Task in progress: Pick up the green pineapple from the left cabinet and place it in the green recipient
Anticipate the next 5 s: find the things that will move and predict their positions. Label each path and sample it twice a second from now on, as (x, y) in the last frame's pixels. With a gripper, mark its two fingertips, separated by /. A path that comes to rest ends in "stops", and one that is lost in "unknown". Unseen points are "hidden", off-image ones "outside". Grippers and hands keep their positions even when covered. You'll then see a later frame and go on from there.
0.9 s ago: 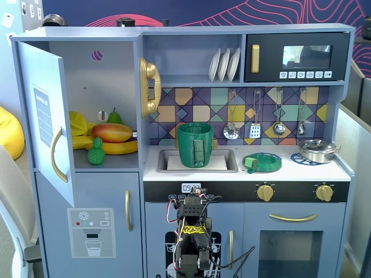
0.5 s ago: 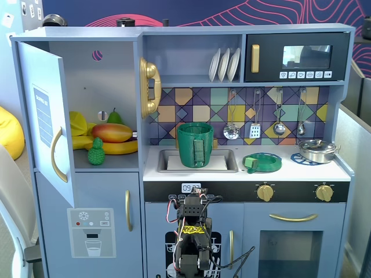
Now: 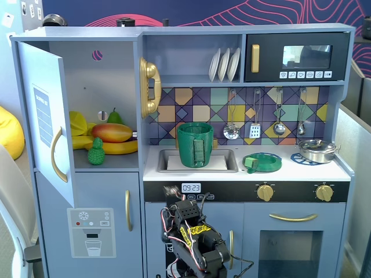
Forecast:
green toy pineapple: (96, 152) (96, 152) (96, 152) (97, 151) (98, 151) (99, 150) (111, 148) (132, 142) hidden hidden hidden
gripper: (173, 240)/(173, 240) (132, 175)/(117, 180) (121, 155)/(100, 161) (112, 148)/(90, 156) (106, 146)/(84, 154) (104, 144)/(84, 150) (106, 139)/(100, 140) (131, 136)/(126, 139) (185, 119)/(180, 120) (202, 100)/(197, 101) (202, 104)/(179, 106)

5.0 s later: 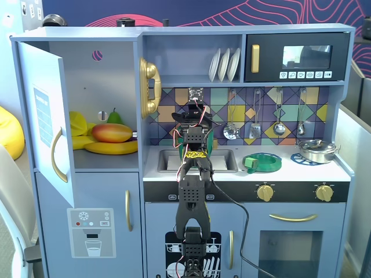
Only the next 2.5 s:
gripper: (202, 104)/(179, 106) (196, 115)/(171, 116) (198, 184)/(173, 182) (197, 242)/(173, 236) (196, 253)/(194, 253) (196, 254)/(196, 254)

